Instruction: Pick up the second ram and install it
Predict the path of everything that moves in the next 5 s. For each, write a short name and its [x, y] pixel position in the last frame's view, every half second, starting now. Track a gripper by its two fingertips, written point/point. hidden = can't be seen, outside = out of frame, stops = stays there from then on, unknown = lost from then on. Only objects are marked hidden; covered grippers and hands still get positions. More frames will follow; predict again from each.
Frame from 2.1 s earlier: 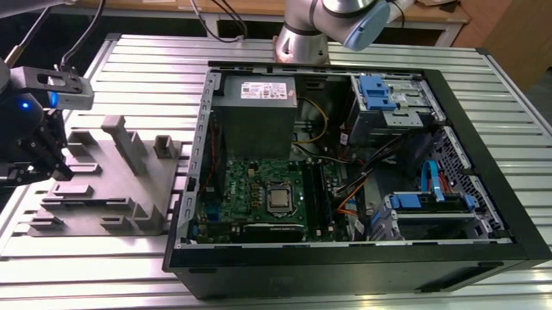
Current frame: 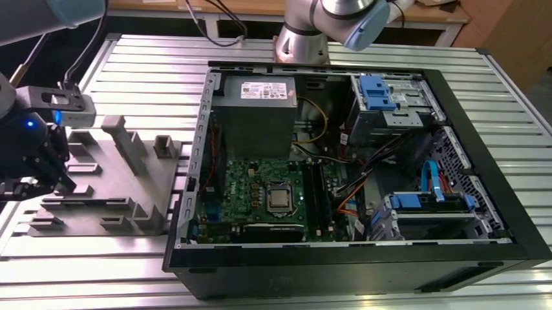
gripper: [71, 200]/[71, 200] [73, 203]/[73, 203] [75, 205]/[75, 205] [78, 206]/[78, 206] [80, 207]/[80, 207] [81, 209]/[81, 209] [82, 209]/[82, 209] [83, 208]/[83, 208] [83, 208]/[83, 208] [84, 205]/[82, 211] [85, 204]/[81, 213]

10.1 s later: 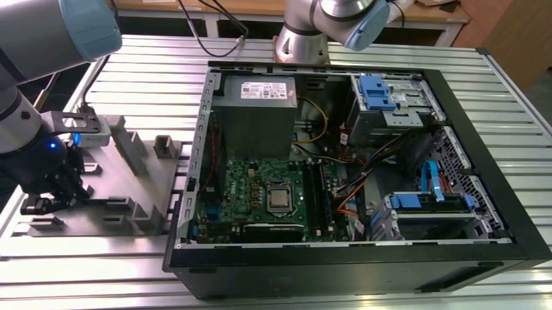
RAM stick: [86, 203] [86, 203] [86, 203] [86, 203] [86, 203] [84, 202] [81, 199] [78, 196] [76, 193] [72, 190] [69, 187]
gripper: [86, 209]/[84, 213] [85, 211]/[85, 211] [85, 211]/[85, 211] [85, 211]/[85, 211] [85, 211]/[85, 211] [84, 210]/[84, 210] [82, 208]/[82, 208] [79, 205]/[79, 205] [76, 202]/[76, 202] [73, 199]/[73, 199] [69, 196]/[69, 196]

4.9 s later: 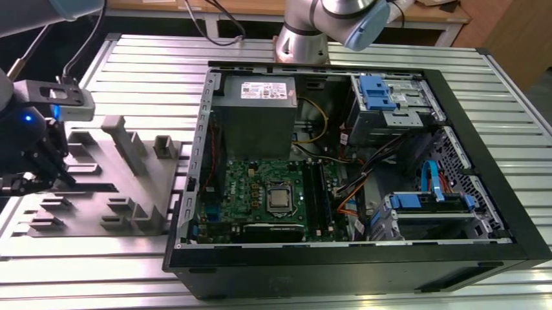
RAM stick: [70, 188] [66, 184] [64, 182] [62, 180] [59, 178] [57, 176] [55, 175] [54, 173] [52, 172] [50, 170] [47, 167]
gripper: [70, 196]/[70, 196] [67, 193]/[67, 193] [65, 191]/[65, 191] [63, 189]/[63, 189] [60, 187]/[60, 187] [59, 185]/[59, 185] [57, 184]/[57, 184] [57, 184]/[57, 184] [55, 182]/[55, 182] [52, 179]/[52, 179] [48, 176]/[48, 176]

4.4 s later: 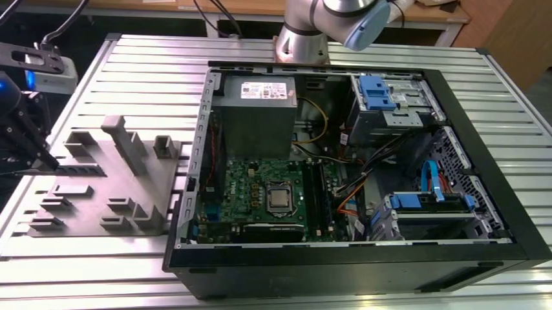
RAM stick: [51, 170] [48, 167] [44, 164] [41, 161] [37, 157] [32, 152] [27, 146] [22, 141] [19, 137] [15, 133] [10, 127]
gripper: [53, 180]/[53, 180] [49, 176]/[49, 176] [46, 173]/[46, 173] [43, 171]/[43, 171] [39, 167]/[39, 167] [33, 162]/[33, 162] [28, 157]/[28, 157] [21, 151]/[21, 151] [16, 146]/[16, 146] [13, 143]/[13, 143] [8, 138]/[8, 138]

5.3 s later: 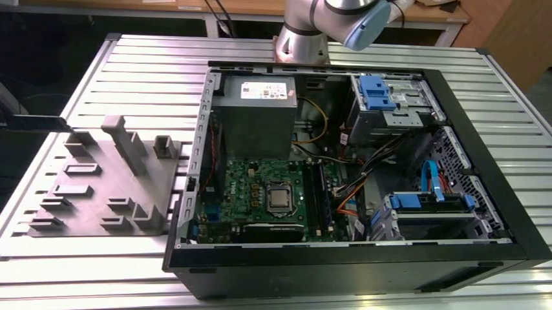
RAM stick: [7, 123] [3, 116] [1, 112] [0, 111] [5, 111] [14, 111] [29, 111] [48, 112] [66, 112] [81, 112] [101, 112]
gripper: [3, 134]/[3, 134] outside outside outside outside [7, 122]/[7, 122] [23, 122]/[23, 122] [42, 121]/[42, 121] [58, 121]/[58, 121] [75, 121]/[75, 121] [95, 120]/[95, 120]

